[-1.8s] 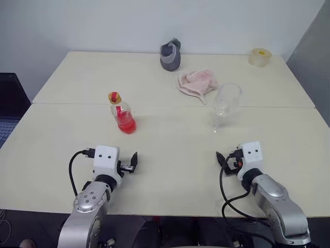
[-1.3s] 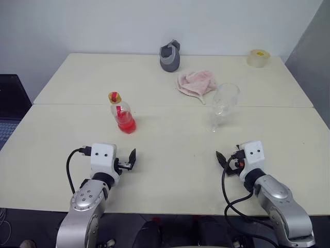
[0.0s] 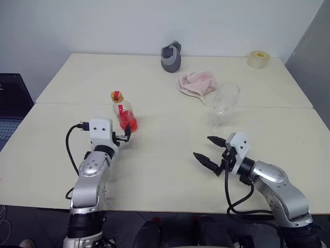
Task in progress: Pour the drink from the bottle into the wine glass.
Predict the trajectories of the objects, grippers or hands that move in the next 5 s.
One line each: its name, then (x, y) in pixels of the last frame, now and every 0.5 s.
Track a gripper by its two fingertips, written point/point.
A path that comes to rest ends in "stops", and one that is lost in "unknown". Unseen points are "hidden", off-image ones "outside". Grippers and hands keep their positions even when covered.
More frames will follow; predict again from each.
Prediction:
plastic bottle of red drink: (124, 114) (123, 106) (123, 107) (123, 113) (123, 113) (123, 113) (123, 113) (125, 125) (137, 133) (154, 134) (167, 134)
yellow bottle cap with red tape: (117, 96) (117, 83) (115, 84) (116, 96) (116, 96) (116, 96) (115, 96) (119, 107) (133, 115) (152, 115) (168, 115)
left gripper: (104, 122)/(129, 123) (106, 116)/(130, 117) (106, 117)/(130, 118) (110, 126)/(134, 126) (111, 120)/(135, 121) (112, 115)/(136, 115) (113, 112)/(133, 112) (117, 121)/(136, 124) (130, 127)/(148, 133) (148, 127)/(164, 134) (161, 127)/(177, 136)
right gripper: (193, 152)/(207, 137) (193, 150)/(208, 135) (193, 149)/(208, 134) (193, 149)/(208, 134) (194, 150)/(209, 135) (194, 150)/(209, 136) (195, 150)/(210, 136) (185, 137)/(201, 122) (173, 125)/(186, 111) (162, 119)/(172, 109) (154, 114)/(160, 107)

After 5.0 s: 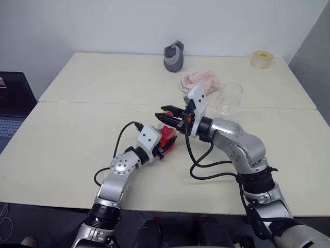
plastic bottle of red drink: (167, 134) (164, 144) (160, 148) (158, 140) (161, 133) stops
yellow bottle cap with red tape: (168, 115) (161, 126) (156, 131) (154, 124) (158, 116) stops
left gripper: (161, 127)/(177, 136) (161, 136)/(175, 148) (158, 140)/(172, 153) (154, 133)/(168, 144) (156, 126)/(170, 136) stops
right gripper: (154, 114)/(160, 107) (145, 132)/(145, 119) (149, 134)/(149, 116) (158, 120)/(166, 101) (147, 116)/(158, 98) (144, 116)/(156, 98) (145, 118)/(156, 101) (149, 111)/(153, 105) (149, 112)/(155, 103) (149, 115)/(155, 105) (148, 117)/(152, 108)

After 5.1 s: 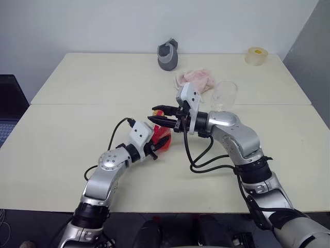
plastic bottle of red drink: (161, 133) (159, 138) (159, 132) (161, 127) (162, 122) (163, 123) (164, 123) (165, 124) (166, 127) (166, 124) (166, 123)
yellow bottle cap with red tape: (158, 115) (153, 120) (154, 116) (157, 109) (161, 103) (165, 104) (166, 103) (168, 104) (169, 107) (170, 104) (170, 102)
left gripper: (155, 126)/(170, 136) (158, 129)/(171, 142) (155, 124)/(170, 135) (155, 120)/(170, 129) (155, 116)/(171, 124) (156, 118)/(171, 127) (156, 118)/(172, 128) (159, 119)/(174, 127) (159, 121)/(175, 130) (159, 119)/(175, 128) (160, 118)/(175, 127)
right gripper: (147, 117)/(152, 109) (142, 128)/(141, 115) (150, 121)/(154, 100) (149, 112)/(156, 93) (148, 103)/(159, 87) (157, 105)/(167, 90) (157, 105)/(167, 91) (158, 106)/(169, 92) (169, 112)/(179, 97) (158, 107)/(169, 94) (156, 104)/(166, 93)

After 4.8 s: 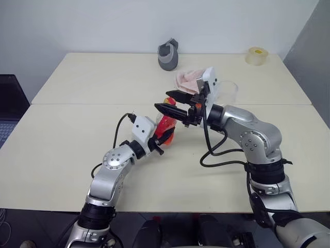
plastic bottle of red drink: (166, 123) (167, 122) (168, 122) (167, 124) (166, 126) (165, 130) (161, 126) (156, 118) (151, 110) (136, 108) (124, 111)
yellow bottle cap with red tape: (170, 103) (171, 102) (172, 101) (171, 98) (177, 94) (209, 123) (228, 144) (228, 145) (228, 147) hidden hidden
left gripper: (159, 118)/(175, 127) (160, 117)/(175, 126) (161, 117)/(176, 126) (160, 118)/(176, 126) (160, 119)/(175, 128) (158, 123)/(174, 132) (154, 120)/(169, 129) (148, 113)/(164, 121) (142, 106)/(158, 113) (127, 106)/(144, 110) (115, 109)/(134, 111)
right gripper: (154, 104)/(166, 92) (158, 104)/(167, 94) (163, 103)/(169, 96) (162, 101)/(168, 94) (170, 97)/(175, 91) (203, 124)/(209, 120) (215, 141)/(224, 135) (204, 136)/(215, 126) (192, 131)/(207, 117) (189, 128)/(204, 113) (186, 132)/(201, 116)

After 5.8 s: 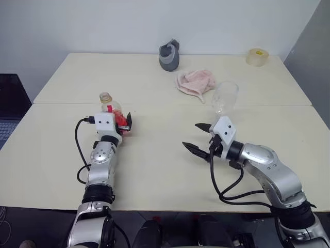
clear wine glass: (223, 106) (223, 106) (223, 106) (223, 106) (223, 106) (221, 104) (187, 105) (171, 106) (167, 108) stops
left gripper: (105, 112)/(129, 112) (106, 122)/(131, 123) (117, 134)/(140, 135) (145, 147)/(163, 161) (147, 144)/(165, 158) (146, 145)/(163, 159) (134, 157)/(153, 169) (118, 162)/(141, 170) (112, 160)/(136, 166) (105, 150)/(129, 155) (97, 135)/(120, 141)
right gripper: (182, 142)/(195, 125) (183, 144)/(195, 127) (189, 148)/(202, 133) (211, 134)/(230, 130) (209, 121)/(229, 118) (210, 116)/(217, 115) (178, 117)/(185, 114) (166, 125)/(176, 118) (166, 135)/(180, 123) (172, 142)/(186, 127) (179, 147)/(193, 128)

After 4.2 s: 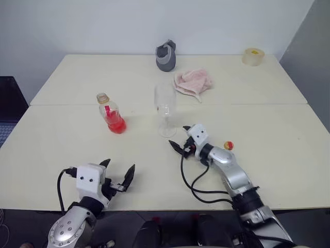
plastic bottle of red drink: (111, 115) (113, 114) (114, 114) (114, 114) (114, 114) (114, 113) (115, 112) (117, 95) (125, 72) (136, 75) (139, 75)
left gripper: (110, 159)/(135, 164) (102, 144)/(125, 149) (93, 129)/(116, 135) (99, 117)/(121, 124) (102, 112)/(124, 118) (105, 109)/(127, 115) (108, 108)/(128, 113) (111, 92)/(127, 98) (119, 69)/(133, 79) (132, 68)/(141, 83) (136, 66)/(141, 83)
right gripper: (169, 140)/(183, 127) (175, 144)/(189, 128) (181, 148)/(195, 129) (183, 147)/(196, 127) (182, 145)/(196, 125) (181, 148)/(194, 127) (181, 147)/(194, 126) (180, 137)/(195, 117) (177, 116)/(194, 100) (174, 106)/(192, 91) (173, 106)/(191, 90)

